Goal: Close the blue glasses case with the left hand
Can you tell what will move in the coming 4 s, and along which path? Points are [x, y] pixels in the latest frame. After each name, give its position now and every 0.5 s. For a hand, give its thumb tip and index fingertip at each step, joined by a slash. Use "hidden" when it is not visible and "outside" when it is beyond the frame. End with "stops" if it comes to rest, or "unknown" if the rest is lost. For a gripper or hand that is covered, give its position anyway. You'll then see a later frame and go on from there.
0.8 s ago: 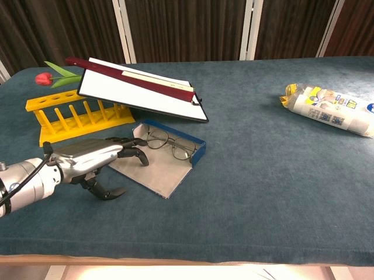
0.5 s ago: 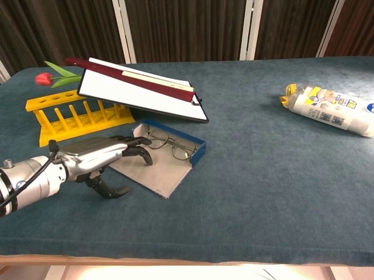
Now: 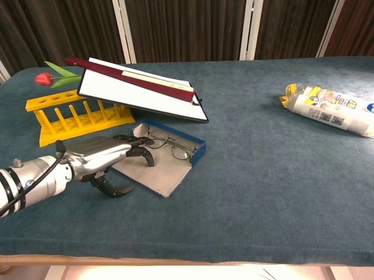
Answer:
thin-framed eyeglasses: [170, 144] [170, 143] [172, 142] [165, 153] [164, 156] hidden hidden hidden hidden
left robot hand: [133, 187]/[152, 166] [135, 183]/[153, 166] [139, 170]/[153, 164] [143, 159]/[152, 152] [149, 140]/[157, 141] [157, 133]/[164, 136] [173, 140]/[180, 104] [181, 141]/[191, 92] [13, 102]/[1, 83]

